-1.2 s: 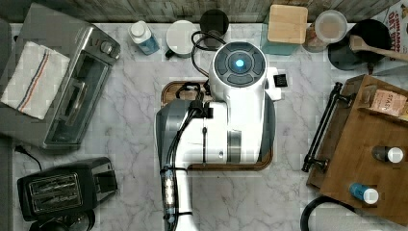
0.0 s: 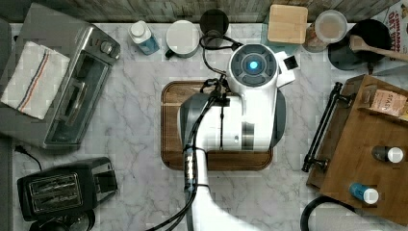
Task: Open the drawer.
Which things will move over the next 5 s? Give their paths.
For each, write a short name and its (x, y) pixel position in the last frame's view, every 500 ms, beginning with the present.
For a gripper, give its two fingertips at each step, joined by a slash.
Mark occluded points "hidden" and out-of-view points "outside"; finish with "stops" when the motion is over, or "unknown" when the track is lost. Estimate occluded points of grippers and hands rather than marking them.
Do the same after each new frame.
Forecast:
gripper: (264, 99)/(235, 87) (303, 112)/(275, 100) (339, 125)/(312, 109) (352, 111)/(325, 95) (334, 114)/(307, 101) (330, 118)/(304, 107) (332, 123)/(306, 111) (330, 126)/(306, 113) (329, 123)/(306, 110) (328, 121)/(305, 107) (327, 121)/(303, 109)

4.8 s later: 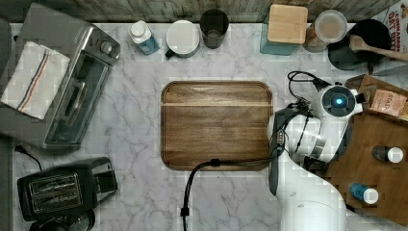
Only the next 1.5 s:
wooden drawer with black handle: (354, 140) (348, 138) (330, 130) (318, 125)
gripper: (328, 120)/(304, 108) (322, 119)/(298, 108) (304, 111)/(282, 98) (280, 101)/(258, 88)

